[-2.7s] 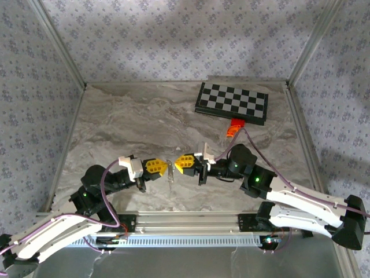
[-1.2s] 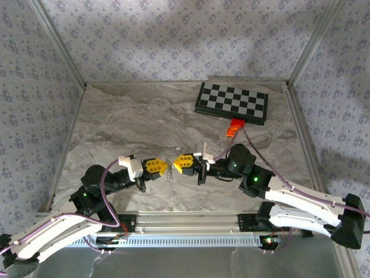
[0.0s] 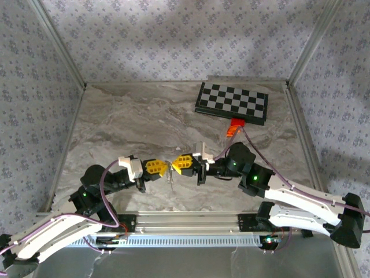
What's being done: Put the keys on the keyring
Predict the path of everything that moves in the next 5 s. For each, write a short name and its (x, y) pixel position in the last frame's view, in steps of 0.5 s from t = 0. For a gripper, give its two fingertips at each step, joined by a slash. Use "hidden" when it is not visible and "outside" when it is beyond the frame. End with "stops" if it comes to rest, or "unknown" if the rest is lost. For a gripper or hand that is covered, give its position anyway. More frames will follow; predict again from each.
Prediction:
small silver key: (171, 164) (170, 164) (170, 164) (170, 167) (171, 168) (172, 168) (172, 168) (173, 167) (174, 168) (175, 170) (176, 170)
robot's left gripper: (168, 164)/(168, 164) (168, 164)/(168, 164) (168, 164)/(168, 164) (169, 165)/(169, 166) (170, 167)/(170, 167) (170, 168)/(170, 168) (171, 167)/(171, 167) (171, 166)/(171, 166) (172, 167)/(173, 168) stops
robot's right gripper: (173, 165)/(173, 165) (172, 166)/(172, 165) (172, 166)/(172, 166) (172, 169)/(172, 169) (173, 170)/(173, 169) (174, 171)/(174, 170) (174, 169)/(174, 168) (175, 168)/(175, 168) (176, 170)/(176, 170) (177, 173)/(177, 172) (178, 173)/(178, 173)

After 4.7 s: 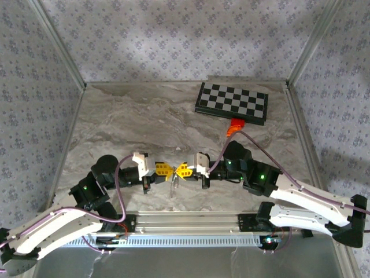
metal keyring with small rings: (174, 181) (175, 180) (177, 178) (178, 176) (173, 171) (173, 174) (173, 177) (173, 181) (173, 180) (176, 178) (179, 176)
small silver key: (175, 170) (176, 170) (178, 168) (179, 167) (177, 167) (176, 168) (175, 169) (174, 169) (173, 168) (176, 166) (179, 164)
robot's left gripper: (174, 169)/(174, 169) (174, 168)/(174, 168) (175, 166)/(175, 166) (175, 163)/(176, 163) (171, 160)/(171, 160) (172, 166)/(172, 166) (172, 167)/(172, 167) (172, 168)/(172, 168) (172, 168)/(172, 168) (171, 156)/(174, 163) (175, 160)/(176, 164)
robot's right gripper: (177, 173)/(177, 172) (179, 172)/(179, 172) (181, 171)/(181, 170) (182, 168)/(182, 168) (184, 173)/(185, 167) (179, 172)/(180, 161) (176, 171)/(176, 163) (174, 171)/(175, 165) (174, 169)/(174, 169) (176, 164)/(177, 163) (182, 165)/(182, 165)

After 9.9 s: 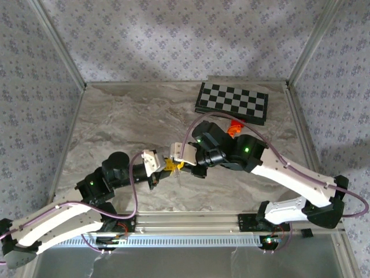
metal keyring with small rings: (177, 173) (179, 177) (180, 179) (180, 177) (181, 177) (180, 179) (179, 175) (181, 179) (181, 180) (180, 175) (178, 177)

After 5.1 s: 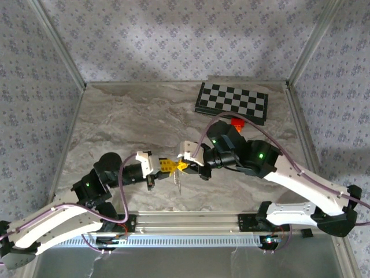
robot's right gripper: (179, 167)/(179, 166) (179, 168)/(179, 166) (177, 164)/(178, 163) (179, 165)/(179, 164) (179, 169)/(179, 167) (176, 166)/(176, 166) (179, 169)/(179, 168) (178, 173)/(178, 167) (179, 175)/(179, 168) (182, 176)/(182, 169) (181, 172)/(181, 172)

